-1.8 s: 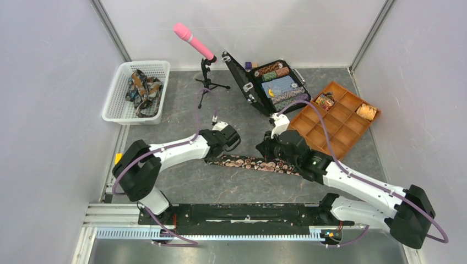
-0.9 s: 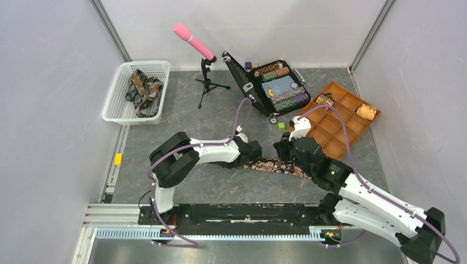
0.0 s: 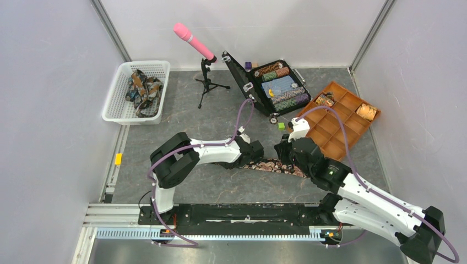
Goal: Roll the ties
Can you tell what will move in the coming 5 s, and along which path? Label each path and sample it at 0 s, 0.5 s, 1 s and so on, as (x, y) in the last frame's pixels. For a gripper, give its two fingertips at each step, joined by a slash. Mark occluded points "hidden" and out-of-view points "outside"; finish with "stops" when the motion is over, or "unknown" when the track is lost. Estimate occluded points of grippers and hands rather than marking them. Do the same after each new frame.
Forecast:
robot's left gripper: (213, 157)/(217, 160) (214, 157)/(221, 162) (216, 156)/(224, 161) (215, 139)/(228, 142) (184, 125)/(196, 122) (175, 132)/(186, 127) (175, 136)/(186, 131) (175, 138)/(187, 132) (176, 138)/(188, 133) (173, 138)/(185, 132) (161, 130)/(176, 123)
robot's right gripper: (275, 146)/(276, 145) (276, 146)/(277, 146) (277, 145)/(279, 145) (277, 140)/(281, 138) (244, 147)/(246, 146) (212, 153)/(212, 153) (213, 154)/(213, 154) (218, 155)/(218, 155) (219, 155)/(219, 155) (214, 149)/(214, 149) (205, 152)/(214, 139)

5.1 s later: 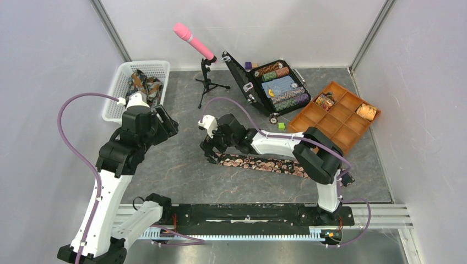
robot's right gripper: (206, 154)/(214, 138) (210, 162)/(216, 145) (209, 162)/(214, 145) (206, 157)/(212, 140) (209, 165)/(213, 147) (213, 163)/(217, 145) (214, 165)/(218, 149) (214, 164)/(215, 157) (210, 165)/(212, 157) (207, 166)/(210, 156) (205, 164)/(212, 149)

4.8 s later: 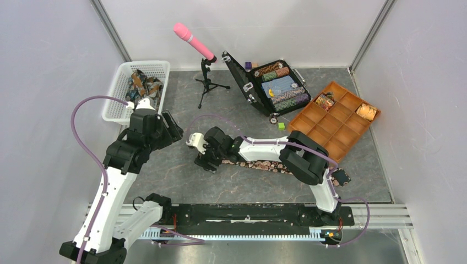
robot's left gripper: (166, 137)/(181, 130) (170, 136)/(185, 129) (191, 142)/(203, 136) (193, 145)/(204, 139) (194, 149)/(205, 143) (196, 155)/(206, 149) stops
robot's right gripper: (206, 168)/(211, 153) (209, 153)/(219, 142) (220, 154)/(223, 154) (216, 156)/(219, 156) (215, 158)/(218, 158) (216, 158)/(218, 158) (215, 156)/(218, 156) stops

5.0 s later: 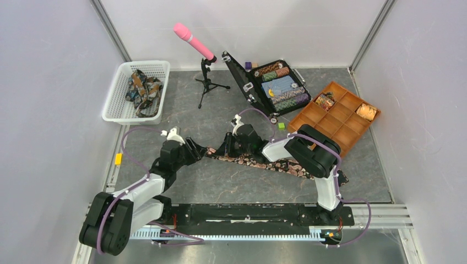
robot's left gripper: (199, 152)/(206, 149) (202, 153)/(210, 150) (207, 152)/(213, 150) (209, 152)/(212, 151) (210, 150)/(213, 150) (207, 147)/(209, 146) (204, 149)/(207, 148) (205, 148)/(208, 147) (204, 147)/(207, 147) (207, 148)/(210, 148) (211, 149)/(214, 150)
robot's right gripper: (216, 153)/(218, 153) (216, 153)/(218, 153) (217, 152)/(219, 153) (218, 152)/(219, 152) (217, 152)/(221, 152) (222, 148)/(228, 147) (233, 144)/(240, 142) (249, 148)/(257, 145) (257, 145)/(266, 142) (262, 142)/(272, 139) (264, 141)/(274, 138)

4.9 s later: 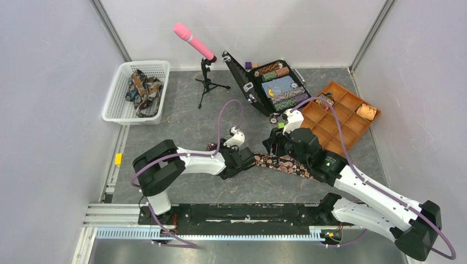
robot's left gripper: (211, 149)/(214, 150) (214, 150)/(217, 152) (212, 151)/(218, 154) (214, 153)/(217, 155) (216, 153)/(222, 156) (219, 152)/(224, 155) (217, 151)/(226, 155) (219, 149)/(230, 153) (202, 139)/(214, 139) (192, 136)/(204, 133) (189, 137)/(200, 133)
robot's right gripper: (264, 141)/(274, 138) (264, 141)/(275, 138) (263, 141)/(277, 137) (263, 140)/(277, 137) (263, 140)/(278, 137) (263, 140)/(278, 137) (263, 140)/(278, 137) (266, 135)/(282, 132) (263, 133)/(280, 132) (229, 154)/(243, 152) (218, 149)/(229, 148)

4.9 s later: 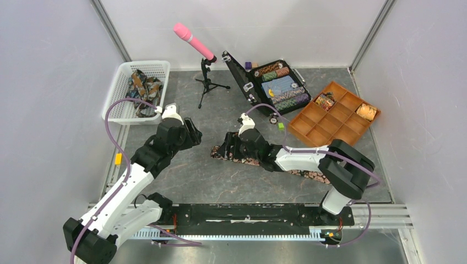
robot's right gripper: (218, 150)/(231, 148) (219, 151)/(228, 150) (219, 150)/(226, 150) (219, 151)/(224, 151) (218, 150)/(222, 151) (219, 152)/(221, 152) (218, 153)/(222, 153) (217, 150)/(225, 150) (243, 148)/(253, 148) (276, 157)/(284, 157) (279, 163)/(284, 162)

